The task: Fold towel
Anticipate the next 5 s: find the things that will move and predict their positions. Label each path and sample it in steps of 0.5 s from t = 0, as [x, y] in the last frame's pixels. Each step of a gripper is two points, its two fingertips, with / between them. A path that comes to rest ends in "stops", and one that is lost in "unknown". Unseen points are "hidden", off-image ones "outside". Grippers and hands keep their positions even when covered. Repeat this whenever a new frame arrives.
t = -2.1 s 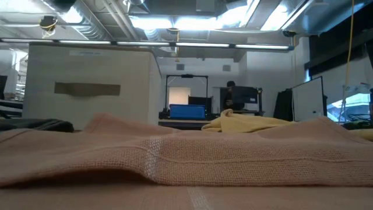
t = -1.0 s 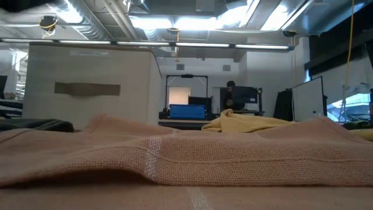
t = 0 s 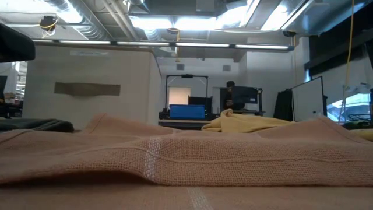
salmon towel with white grid lines: [189, 166] [189, 166] [189, 167] [189, 167] [189, 166] [186, 135] [186, 109] [186, 105] [186, 105] [188, 125] [189, 151]
robot's left gripper: outside outside outside outside outside outside outside outside outside [138, 85]/[129, 83] [95, 144]/[86, 156]

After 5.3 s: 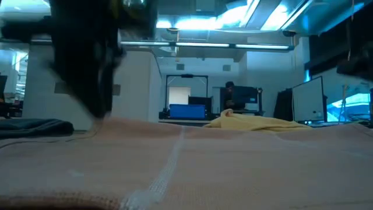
robot's left gripper: [107, 113]/[99, 119] [142, 87]/[139, 84] [140, 92]/[139, 89] [148, 88]/[147, 79] [92, 124]/[75, 121] [91, 146]/[79, 150] [93, 129]/[81, 130] [90, 126]/[78, 127] [92, 127]/[81, 128] [88, 139]/[77, 142] [79, 124]/[66, 122]
robot's right gripper: outside outside/[363, 87] outside/[346, 97] [342, 88]/[322, 93] [327, 87]/[310, 92] [328, 98]/[311, 100] outside outside outside outside outside

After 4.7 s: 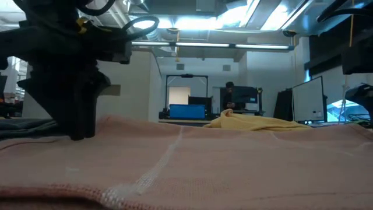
salmon towel with white grid lines: [188, 166] [188, 166] [188, 166] [188, 166] [188, 166] [188, 166] [188, 166] [189, 166] [189, 166] [184, 162] [188, 150]
robot's left gripper: [89, 138]/[77, 140] [65, 79]/[40, 59] outside outside outside outside outside outside outside outside [40, 46]/[40, 46]

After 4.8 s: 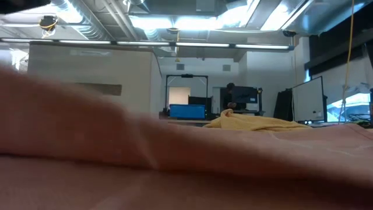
salmon towel with white grid lines: [178, 156] [203, 141] [202, 142] [203, 138] [203, 133] [201, 132] [197, 134] [200, 130] [205, 124] [210, 118] [204, 111]
robot's left gripper: outside [100, 59]/[100, 59] [129, 40]/[129, 40] [137, 35]/[137, 35] [139, 22]/[139, 22] [139, 17]/[139, 17] [136, 23]/[136, 23] [140, 5]/[140, 5] outside outside outside
robot's right gripper: outside outside [314, 40]/[314, 40] [307, 46]/[307, 46] [299, 32]/[299, 32] [294, 36]/[294, 36] [284, 43]/[284, 43] [287, 25]/[287, 25] outside outside outside

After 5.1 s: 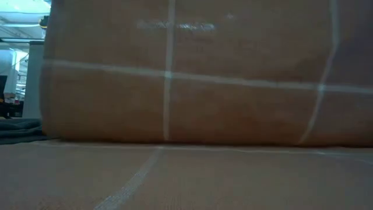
salmon towel with white grid lines: [202, 109] [186, 105] [186, 106] [191, 112] [195, 119] [199, 122] [202, 120] [204, 115] [197, 109] [193, 119] [191, 139]
robot's right gripper: outside outside outside outside [295, 3]/[295, 3] [301, 19]/[301, 19] [332, 17]/[332, 17] outside outside outside outside

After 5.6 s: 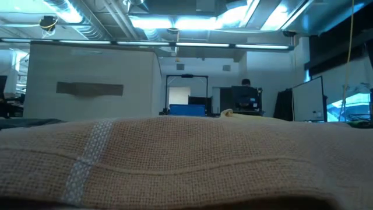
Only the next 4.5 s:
robot's left gripper: outside [44, 78]/[24, 72] [69, 100]/[62, 100] [69, 99]/[61, 97] [68, 99]/[60, 98] [68, 99]/[60, 98] [91, 61]/[86, 48] [132, 127]/[131, 125] [87, 156]/[82, 160] [117, 98]/[108, 91]
robot's right gripper: outside outside outside outside outside outside outside [370, 81]/[339, 80] outside/[372, 147] outside

